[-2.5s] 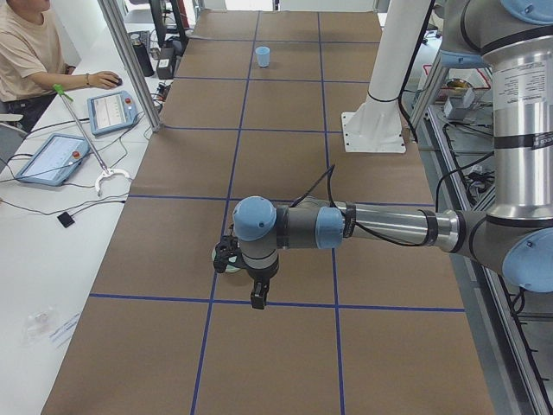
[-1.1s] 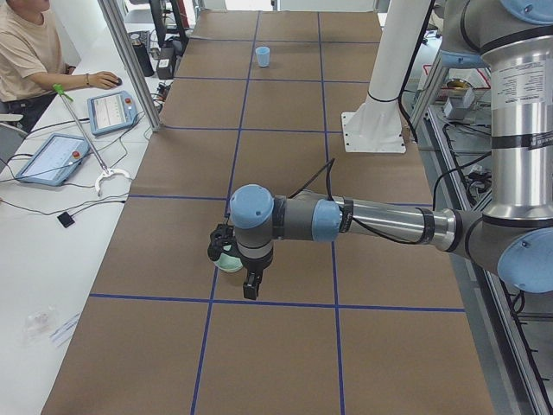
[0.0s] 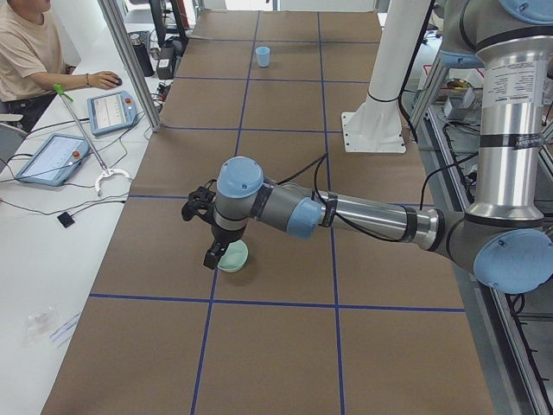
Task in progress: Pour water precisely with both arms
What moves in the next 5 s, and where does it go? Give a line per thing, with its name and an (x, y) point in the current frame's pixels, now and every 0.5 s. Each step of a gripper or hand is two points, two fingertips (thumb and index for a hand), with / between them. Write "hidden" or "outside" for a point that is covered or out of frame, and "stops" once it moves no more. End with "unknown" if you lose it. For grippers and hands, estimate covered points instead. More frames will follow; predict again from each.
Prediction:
pale green bowl: (230, 256) (230, 256) (230, 256) (230, 256) (230, 256) (230, 256) hidden hidden (232, 161) (248, 138) (260, 129)
hand on the left: (111, 76)/(121, 79) (119, 61)/(129, 63) (128, 46)/(136, 48) (132, 38)/(140, 40) (132, 38)/(140, 40) (132, 38)/(140, 40) (122, 56)/(131, 59) (111, 75)/(121, 78) stops
robot's left gripper: (213, 265)/(230, 239) (217, 276)/(228, 249) (220, 281)/(228, 255) (219, 278)/(225, 253) (219, 278)/(226, 255) (223, 276)/(227, 267) (228, 257)/(228, 256) (228, 218)/(228, 217) (228, 178)/(228, 177) (244, 148)/(244, 147) (263, 137)/(263, 137)

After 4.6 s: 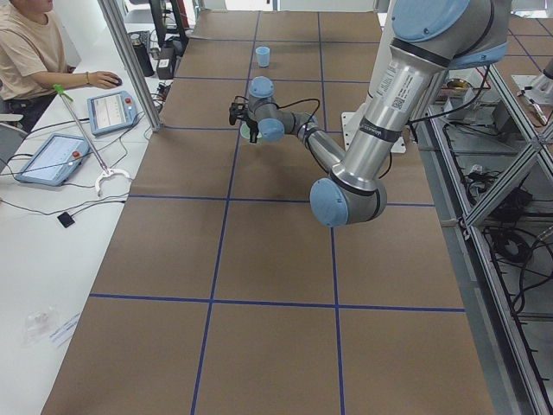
pale green bowl: (253, 131) (262, 129) (268, 127) (270, 126) hidden hidden (270, 126) stops
hand on the left: (111, 75)/(121, 79) (111, 75)/(121, 79) (114, 68)/(123, 71) (122, 52)/(129, 54) (117, 62)/(126, 65) (112, 72)/(122, 75) stops
robot's left gripper: (250, 143)/(250, 143) (264, 137)/(265, 136) (267, 136)/(267, 135) (268, 133)/(269, 126) (262, 132)/(265, 116) (254, 152)/(261, 136) (232, 197)/(245, 179) (217, 259)/(234, 236) (222, 295)/(240, 269) (229, 300)/(246, 273) (229, 301)/(247, 274)
robot's right gripper: (268, 8)/(265, 1) (268, 8)/(265, 1) (268, 8)/(265, 1) (268, 8)/(265, 1) (267, 8)/(264, 0) (263, 10)/(262, 3) (262, 23)/(264, 16) (264, 46)/(268, 38) (268, 62)/(273, 53) (264, 63)/(272, 54) (262, 63)/(271, 55)

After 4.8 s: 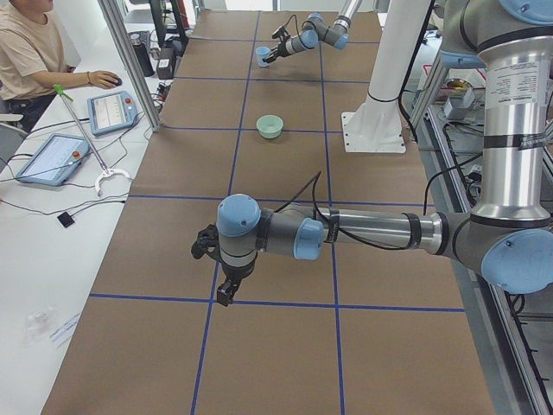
light blue cup: (263, 56) (263, 56) (263, 56) (263, 56) (262, 55) (261, 53) (259, 51) (258, 48) (256, 58) (257, 67) (264, 75)
hand on the left: (111, 75)/(121, 79) (110, 75)/(120, 78) (110, 75)/(120, 77) (104, 71)/(113, 72) (77, 51)/(82, 50) (49, 31)/(52, 27) (10, 22)/(8, 15) (9, 23)/(6, 16) (10, 22)/(8, 15) stops
robot's right gripper: (263, 63)/(272, 54) (262, 64)/(270, 55) (260, 63)/(269, 54) (258, 61)/(267, 52) (256, 62)/(266, 53) (256, 60)/(264, 53) (255, 58)/(262, 51) (252, 58)/(258, 51) (250, 68)/(254, 60) (254, 79)/(254, 70) (270, 91)/(262, 84)

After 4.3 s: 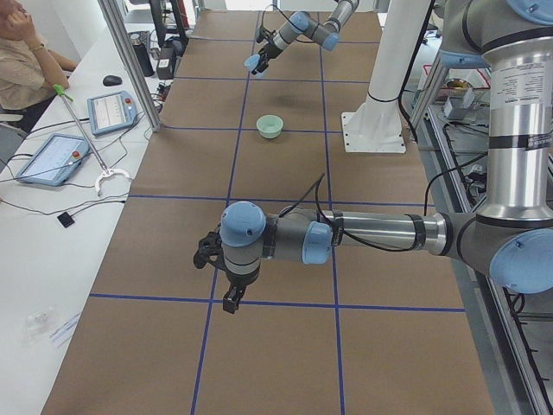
light blue cup: (255, 65) (262, 73) (269, 81) (277, 89) (279, 95) (280, 99) (280, 104) (281, 107) (282, 107) (276, 101) (265, 92)
robot's right gripper: (252, 75)/(253, 66) (264, 88)/(258, 80) (279, 97)/(270, 91) (282, 102)/(273, 96) (284, 108)/(276, 101) (282, 116)/(274, 108) (284, 117)/(277, 108) (285, 118)/(278, 109) (286, 117)/(280, 107) (283, 118)/(277, 109) (273, 111)/(268, 104)

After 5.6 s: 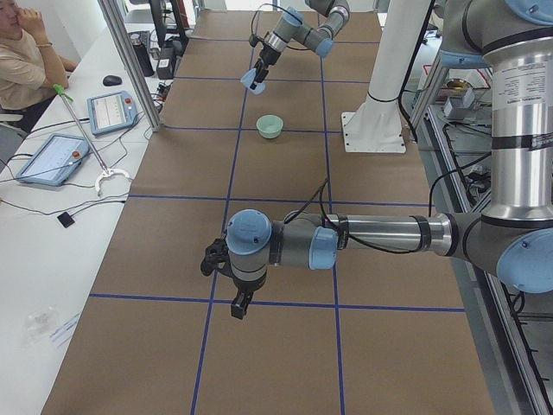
light blue cup: (252, 81) (255, 70) (257, 59) (259, 48) (263, 52) stops
hand on the right: (26, 17)/(25, 10) (27, 17)/(26, 10) (29, 17)/(27, 10) (30, 16)/(28, 10) (30, 17)/(28, 10) (31, 18)/(29, 12) (33, 20)/(31, 13) stops
robot's left gripper: (242, 311)/(256, 281) (242, 311)/(256, 281) (242, 311)/(256, 281) (242, 311)/(256, 281) (242, 311)/(256, 281) (242, 311)/(256, 281) (242, 311)/(256, 281) (243, 311)/(257, 281) (242, 311)/(256, 280) (245, 313)/(259, 283) (252, 321)/(264, 290)
robot's right gripper: (251, 92)/(250, 86) (243, 74)/(245, 68) (247, 58)/(251, 52) (255, 56)/(258, 49) (259, 60)/(262, 52) (260, 61)/(264, 51) (259, 49)/(262, 40) (251, 43)/(254, 34) (249, 34)/(250, 26) (252, 19)/(250, 10) (257, 9)/(253, 1)

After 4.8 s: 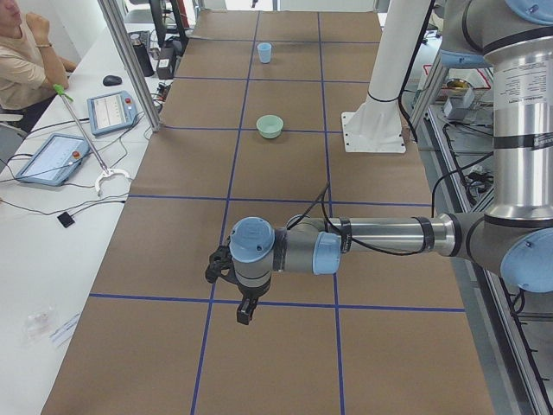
hand on the left: (29, 21)/(28, 15) (28, 20)/(27, 14) (28, 19)/(27, 13) (37, 26)/(38, 22) (54, 40)/(61, 39) (54, 38)/(62, 35) (54, 36)/(63, 33) (54, 51)/(62, 51) (54, 81)/(60, 84) (57, 81)/(63, 85) (61, 78)/(66, 80)
hand on the right: (36, 22)/(34, 16) (36, 21)/(33, 15) (36, 20)/(33, 14) (42, 28)/(38, 25) (56, 45)/(49, 47) (56, 45)/(48, 45) (56, 44)/(49, 44) (62, 52)/(59, 51) (72, 67)/(76, 65) outside outside
robot's left gripper: (248, 316)/(261, 286) (256, 327)/(268, 295) (260, 332)/(271, 300) (260, 331)/(271, 299) (259, 329)/(270, 298) (258, 329)/(269, 297) (257, 319)/(270, 288) (217, 273)/(238, 248) (209, 241)/(225, 215) (225, 206)/(234, 181) (242, 172)/(245, 151)
robot's right gripper: (253, 13)/(249, 4) (262, 9)/(259, 1) (268, 11)/(265, 3) stops

